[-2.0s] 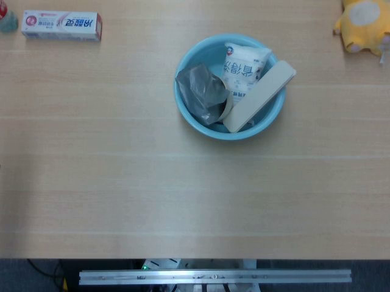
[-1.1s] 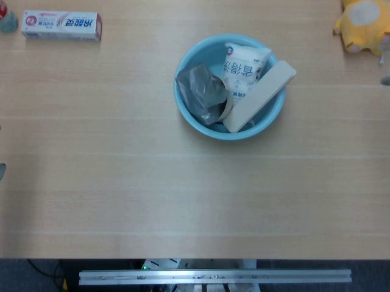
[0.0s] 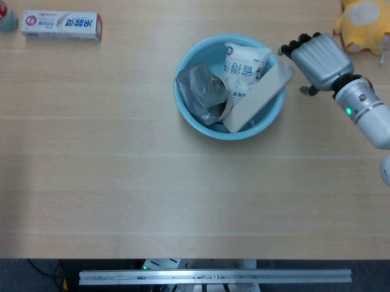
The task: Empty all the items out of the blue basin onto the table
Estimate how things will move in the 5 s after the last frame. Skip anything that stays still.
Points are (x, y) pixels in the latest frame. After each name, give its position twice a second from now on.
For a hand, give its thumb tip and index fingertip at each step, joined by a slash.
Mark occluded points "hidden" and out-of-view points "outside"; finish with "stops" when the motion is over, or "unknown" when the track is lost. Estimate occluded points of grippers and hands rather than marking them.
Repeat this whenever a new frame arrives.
long white flat case: (260, 96) (260, 96) (260, 97) (259, 99) (262, 95) (306, 60) (346, 39) (337, 42) (314, 44) (308, 50) (299, 51)
right robot hand: (301, 89)/(280, 53) (286, 87)/(264, 53) (285, 94)/(265, 62) (284, 92)/(269, 67) (286, 89)/(273, 64) (333, 61)/(323, 34) (376, 46)/(371, 16) (364, 49)/(360, 22) (338, 51)/(335, 26) (332, 58)/(331, 33) (322, 60)/(321, 35)

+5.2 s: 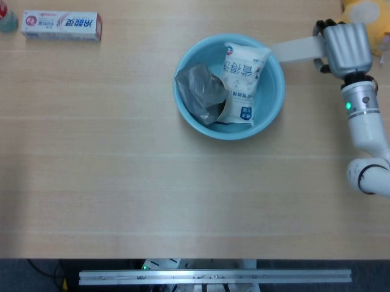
blue plastic basin: (229, 87) (229, 87) (229, 87) (229, 87) (229, 87) (229, 87) (229, 87) (230, 90) (228, 98) (227, 100) (226, 101)
long white flat case: (294, 50) (290, 48) (286, 59) stops
white packet with blue print: (241, 84) (241, 84) (241, 84) (241, 84) (241, 84) (241, 84) (241, 84) (242, 88) (242, 98) (241, 101) (240, 102)
small beige bowl: (213, 99) (213, 99) (213, 99) (213, 99) (213, 99) (213, 99) (213, 99) (213, 102) (211, 110) (210, 112) (209, 113)
gray garbage bag roll: (200, 92) (200, 92) (200, 92) (200, 92) (200, 92) (200, 92) (200, 92) (201, 94) (199, 101) stops
right robot hand: (316, 60)/(315, 35) (314, 60)/(308, 19) (310, 78)/(298, 25) (271, 102)/(243, 43) (259, 105)/(227, 50) (259, 101)/(225, 51) (255, 97)/(218, 55) (255, 102)/(213, 67) (254, 111)/(214, 74) (253, 111)/(214, 74) (250, 108)/(216, 82)

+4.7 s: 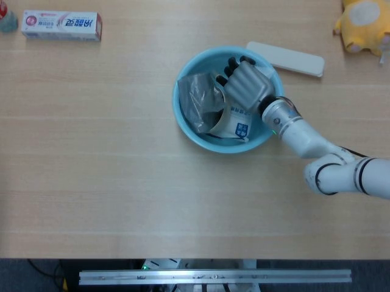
blue plastic basin: (228, 99) (225, 103) (223, 103) (222, 101) (221, 100) (221, 100) (221, 100) (221, 100) (220, 103) (220, 103) (213, 92)
white packet with blue print: (241, 100) (239, 103) (247, 93) (277, 64) (328, 71) (324, 103) (329, 111) stops
small beige bowl: (211, 111) (208, 114) (207, 113) (206, 112) (210, 114) (218, 125) (218, 125) (218, 125) (216, 128) (214, 127) (210, 111)
gray garbage bag roll: (200, 102) (196, 105) (191, 105) (189, 105) (191, 105) (204, 105) (204, 105) (204, 105) (202, 107) (200, 106) (196, 84)
right robot hand: (252, 110)/(213, 74) (249, 107)/(218, 87) (256, 96)/(227, 78) (297, 69)/(272, 45) (355, 78)/(339, 46) (346, 102)/(314, 52) (312, 107)/(277, 54) (254, 138)/(217, 108) (239, 137)/(203, 112) (235, 136)/(207, 120) (229, 130)/(211, 115)

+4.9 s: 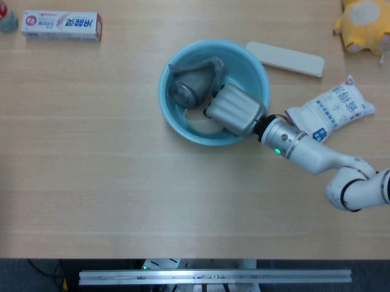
small beige bowl: (207, 114) (223, 104) (249, 142) (253, 154) (259, 167) (270, 181) (271, 169) stops
gray garbage bag roll: (196, 83) (197, 87) (196, 86) (196, 86) (196, 86) (196, 86) (196, 86) (198, 90) (205, 100) (206, 101) (201, 96)
right robot hand: (228, 130)/(208, 116) (235, 133)/(220, 114) (262, 168)/(244, 152) (269, 172)/(238, 154) (271, 168)/(229, 145) (249, 130)/(205, 97) (225, 110)/(186, 77) (214, 106)/(177, 75) (217, 112)/(183, 90) (214, 113)/(185, 92) (212, 109)/(187, 91)

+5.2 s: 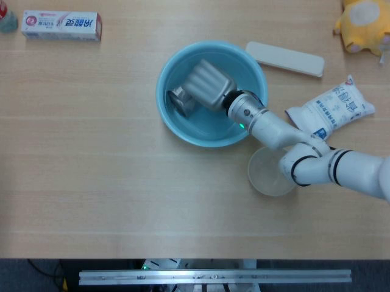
blue plastic basin: (212, 94) (212, 94) (212, 94) (214, 97) (214, 97) (214, 97) (214, 97) (214, 97) (214, 97) (209, 98) (198, 100)
gray garbage bag roll: (198, 92) (201, 93) (202, 95) (204, 98) (203, 102) (205, 99) (243, 72) (323, 58) (319, 82) (292, 92) (283, 95)
right robot hand: (211, 106)/(190, 89) (213, 104)/(191, 86) (216, 105)/(187, 83) (218, 108)/(186, 86) (211, 114)/(184, 94) (216, 110)/(185, 88) (256, 85)/(225, 56) (334, 74)/(313, 40) (328, 97)/(305, 67) (302, 106)/(277, 78) (292, 109)/(268, 81)

